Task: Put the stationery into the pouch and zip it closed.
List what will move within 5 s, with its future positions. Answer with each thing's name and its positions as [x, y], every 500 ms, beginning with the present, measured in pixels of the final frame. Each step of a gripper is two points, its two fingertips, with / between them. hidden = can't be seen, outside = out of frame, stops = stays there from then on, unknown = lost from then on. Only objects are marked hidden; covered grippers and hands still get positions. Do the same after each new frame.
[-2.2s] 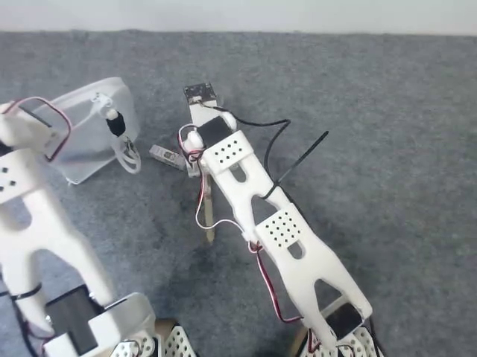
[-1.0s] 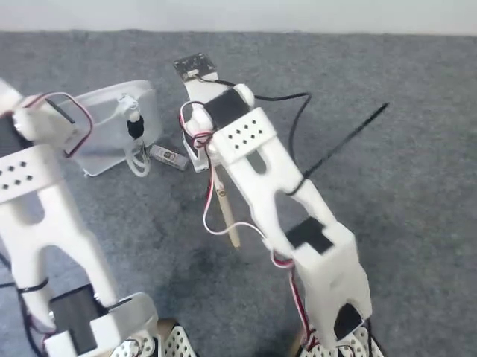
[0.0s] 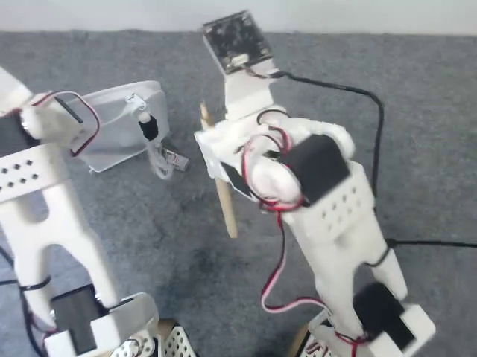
translucent mesh zipper pouch: [115, 126] [115, 126] [115, 126] [115, 126] [115, 126] [115, 126] [113, 128] [114, 128] [114, 128] [111, 130] [100, 133]
beige pen: [218, 170] [179, 133] [142, 109] [134, 74] [124, 61] [121, 56] [115, 78] [121, 96] [127, 114] hidden [97, 121]
left gripper: [72, 126]/[77, 131] [72, 126]/[77, 131] [72, 126]/[77, 131] [72, 126]/[77, 131] [72, 126]/[77, 131] [72, 126]/[77, 131] [74, 126]/[78, 131] [73, 127]/[78, 131] [73, 127]/[78, 132] [68, 130]/[72, 134] [54, 133]/[59, 138]
right gripper: [203, 128]/[215, 124] [161, 97]/[178, 88] [121, 74]/[139, 64] [118, 36]/[142, 29] [115, 29]/[137, 22] [109, 26]/[128, 19] [98, 62]/[114, 51] [102, 82]/[119, 62] [106, 102]/[124, 73] [116, 86]/[138, 56] [135, 72]/[161, 43]

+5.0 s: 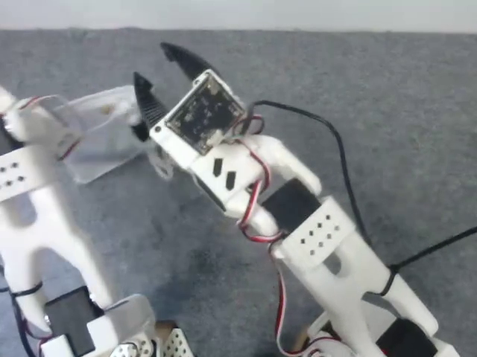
translucent mesh zipper pouch: [100, 133] [78, 136] [57, 138] [41, 142] stops
left gripper: [54, 133]/[59, 138] [37, 138]/[41, 143] [19, 144]/[23, 148] [4, 154]/[8, 158] [1, 156]/[5, 161] stops
right gripper: [135, 72]/[161, 43] [148, 83]/[175, 57] [160, 93]/[190, 71] [172, 119]/[199, 99] [171, 149]/[194, 128] [168, 160]/[190, 139] [165, 166]/[185, 145] [159, 168]/[177, 147] [160, 167]/[177, 148] [163, 165]/[176, 150] [167, 165]/[176, 154]

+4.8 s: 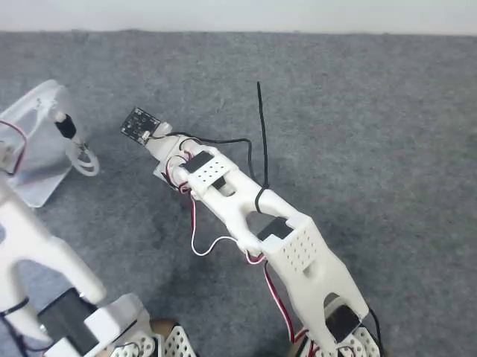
translucent mesh zipper pouch: [38, 143] [38, 143] [38, 143] [43, 141] [71, 134] [115, 131] [165, 134] [174, 137] stops
white eraser in printed sleeve: hidden hidden hidden hidden hidden hidden [198, 173] [208, 168] [225, 176] [213, 154] [202, 133]
left gripper: [1, 156]/[5, 161] [1, 156]/[5, 161] [1, 156]/[5, 161] [6, 153]/[10, 158] [33, 139]/[38, 143] [73, 132]/[78, 136] [117, 127]/[122, 130] [124, 133]/[129, 135] stops
right gripper: [165, 163]/[174, 152] [171, 168]/[179, 158] [168, 171]/[176, 161] [167, 171]/[175, 160] [170, 169]/[179, 158] [179, 171]/[189, 159] [189, 174]/[200, 163] [197, 171]/[211, 158] [208, 176]/[226, 158] [195, 152]/[213, 136] [184, 128]/[202, 113]

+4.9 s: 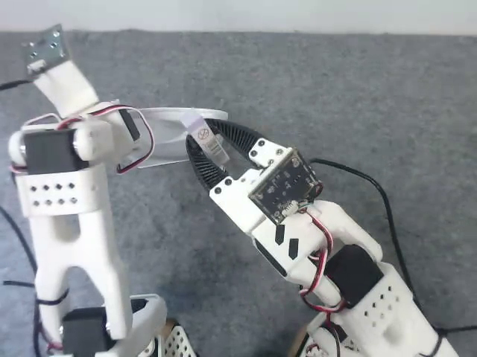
white eraser in printed sleeve: [206, 139] [188, 107] [166, 105] [165, 111] [176, 117] hidden hidden hidden hidden hidden hidden
right gripper: [188, 135]/[204, 119] [170, 103]/[192, 90] [153, 103]/[171, 91] [150, 108]/[168, 96] [153, 111]/[176, 91] [160, 116]/[186, 93] [171, 119]/[199, 94] [183, 132]/[211, 110] [196, 155]/[225, 137] [198, 157]/[224, 137] [198, 153]/[224, 131]

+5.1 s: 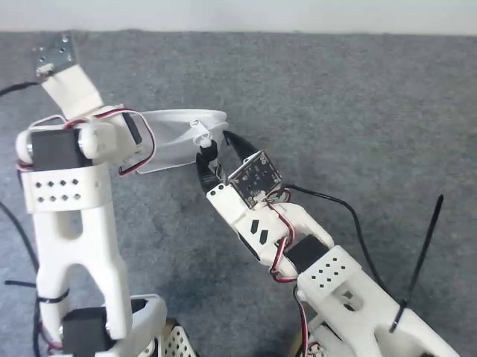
translucent mesh zipper pouch: [174, 139] [174, 140] [174, 140] [175, 142] [177, 149] [177, 151] [178, 153] [198, 159] [227, 167] [253, 186] [253, 180]
left gripper: [127, 137]/[132, 139] [127, 137]/[132, 139] [127, 137]/[132, 139] [129, 136]/[134, 138] [135, 132]/[141, 134] [142, 124]/[148, 126] [151, 112]/[156, 115] [187, 106]/[199, 114] [220, 112]/[260, 141] [222, 118]/[268, 153] [187, 107]/[236, 135]
right gripper: [198, 152]/[224, 130] [198, 154]/[216, 137] [197, 151]/[213, 138] [197, 162]/[212, 150] [203, 185]/[217, 171] [210, 211]/[222, 194] [214, 223]/[224, 205] [208, 235]/[218, 217] [207, 238]/[218, 220] [210, 236]/[224, 219] [218, 227]/[231, 209]

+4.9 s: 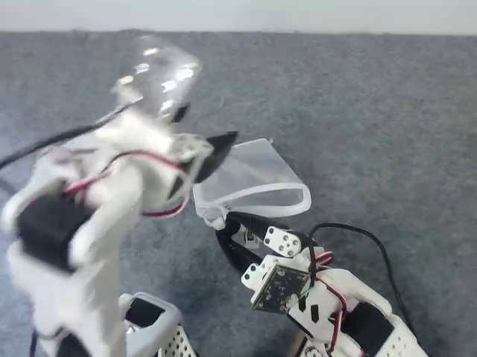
translucent mesh zipper pouch: [252, 181] [257, 173] [261, 165] [264, 160] [265, 159] [266, 160] [267, 162] [268, 163] [267, 169] [266, 176] [264, 179]
left gripper: [190, 103]/[238, 132] [177, 124]/[226, 149] [168, 144]/[219, 167] [174, 163]/[221, 187] [192, 180]/[234, 210] [210, 190]/[246, 223] [224, 192]/[255, 225] [238, 194]/[264, 228] [239, 193]/[263, 228] [237, 191]/[261, 227] [238, 189]/[257, 221]
right gripper: [216, 230]/[229, 212] [228, 216]/[242, 199] [239, 204]/[255, 188] [249, 196]/[265, 181] [254, 193]/[270, 178] [254, 195]/[269, 181] [252, 202]/[268, 188] [251, 209]/[267, 194] [248, 215]/[265, 199] [246, 220]/[262, 203] [244, 223]/[261, 205]

